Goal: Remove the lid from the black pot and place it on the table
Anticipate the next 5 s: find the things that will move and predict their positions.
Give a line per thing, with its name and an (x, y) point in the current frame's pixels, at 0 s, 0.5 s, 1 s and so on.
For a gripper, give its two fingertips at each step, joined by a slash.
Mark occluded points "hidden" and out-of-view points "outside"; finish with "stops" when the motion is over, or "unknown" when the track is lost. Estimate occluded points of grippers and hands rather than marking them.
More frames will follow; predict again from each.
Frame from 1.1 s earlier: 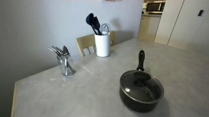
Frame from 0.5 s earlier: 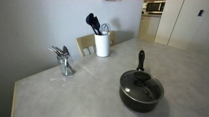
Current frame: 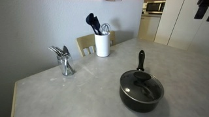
glass lid with black knob: (142, 85) (142, 85) (142, 85) (142, 85) (142, 85) (142, 85) (142, 85) (146, 83) (149, 80) (159, 74) (174, 66)
robot gripper: (198, 19)/(208, 24) (184, 36)/(203, 44) (178, 41)/(194, 49) (160, 58)/(167, 72) (152, 65)/(158, 78) (147, 68)/(152, 80) (142, 72)/(147, 82) (144, 71)/(147, 79) (146, 70)/(148, 76) (156, 66)/(157, 70) (171, 58)/(171, 63)

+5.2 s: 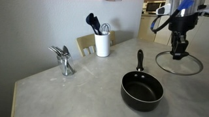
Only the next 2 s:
glass lid with black knob: (179, 63) (180, 62) (180, 62) (179, 66) (177, 71)
robot gripper: (177, 56)/(177, 59) (180, 55)/(179, 59) (183, 56)/(180, 59) (181, 59)/(177, 63) (179, 62)/(173, 66)

